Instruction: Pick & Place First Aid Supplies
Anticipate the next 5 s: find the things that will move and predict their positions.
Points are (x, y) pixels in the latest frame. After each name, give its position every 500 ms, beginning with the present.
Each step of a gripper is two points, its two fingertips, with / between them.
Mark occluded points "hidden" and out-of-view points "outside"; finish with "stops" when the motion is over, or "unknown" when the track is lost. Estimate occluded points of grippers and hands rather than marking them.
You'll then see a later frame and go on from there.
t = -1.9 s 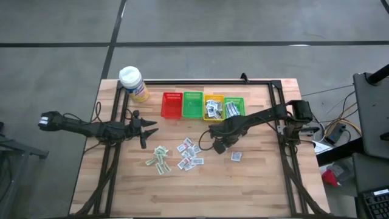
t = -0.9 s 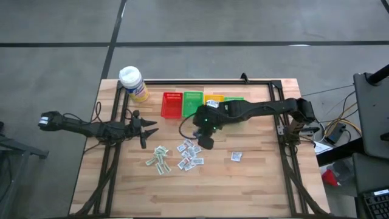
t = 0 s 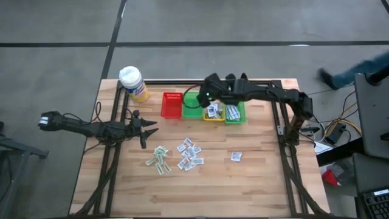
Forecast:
white square wipe packet: (211, 106) (213, 108) (215, 110) (216, 112) (216, 112) (216, 112) hidden (215, 110) stops
robot's right gripper: (211, 87)/(211, 87) (217, 97)/(217, 97) (216, 104)/(216, 104) (216, 109)/(216, 109) (215, 109)/(215, 109) (213, 109)/(217, 107) (218, 117)/(221, 114) (226, 140)/(228, 136) (238, 152)/(240, 145) (238, 156)/(239, 150) (239, 156)/(241, 150)

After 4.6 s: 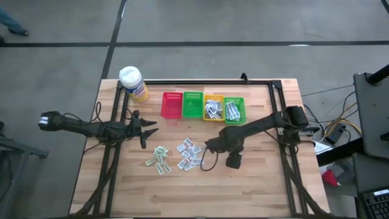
white square wipe packet: (236, 156) hidden hidden hidden hidden hidden hidden hidden (212, 109) (215, 110) (216, 111)
robot's right gripper: (238, 156)/(239, 150) (239, 157)/(240, 151) (236, 158)/(238, 152) (237, 157)/(238, 153) (237, 156)/(238, 154) (236, 153)/(236, 153) (220, 129)/(220, 129) (212, 104)/(212, 104) (212, 107)/(212, 107) (213, 105)/(213, 105) (214, 108)/(215, 108)

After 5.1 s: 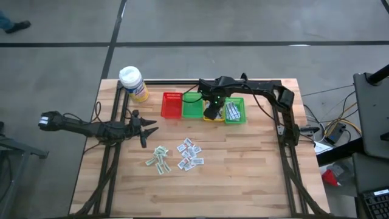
robot's right gripper: (214, 110)/(215, 109) (213, 112)/(216, 107) (213, 109)/(216, 103) (209, 113)/(211, 107) (210, 115)/(211, 113) (211, 113)/(211, 112) (213, 113)/(213, 113) (212, 114)/(212, 114) (214, 111)/(214, 111) (207, 134)/(207, 134) (198, 140)/(198, 140)

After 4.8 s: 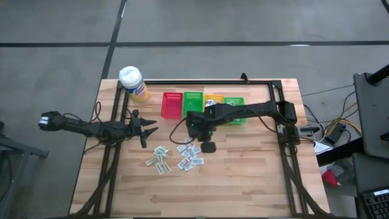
white rectangular sachet: (191, 153) (191, 153) (191, 153) (191, 153) (192, 153) (194, 153) (197, 154) (200, 153) (202, 154) stops
robot's right gripper: (199, 141)/(199, 141) (199, 142)/(199, 140) (198, 147)/(197, 141) (199, 148)/(198, 142) (198, 149)/(197, 143) (200, 146)/(200, 142) (203, 144)/(203, 144) (204, 142)/(204, 142) (194, 144)/(194, 144) (190, 110)/(190, 110) (196, 102)/(196, 102)

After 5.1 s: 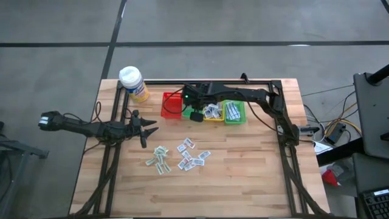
robot's left gripper: (156, 123)/(158, 128) (156, 123)/(158, 128) (156, 123)/(158, 128) (156, 123)/(158, 128) (156, 123)/(158, 128) (160, 125)/(160, 132) (171, 130)/(171, 137) (188, 137)/(188, 143) (185, 140)/(186, 146) (184, 140)/(186, 146) (181, 141)/(184, 146)
robot's right gripper: (195, 104)/(195, 104) (196, 110)/(196, 110) (196, 109)/(196, 109) (196, 107)/(197, 106) (195, 111)/(196, 107) (194, 125)/(195, 122) (199, 124)/(199, 122) (218, 122)/(219, 120) (229, 120)/(229, 118) stops

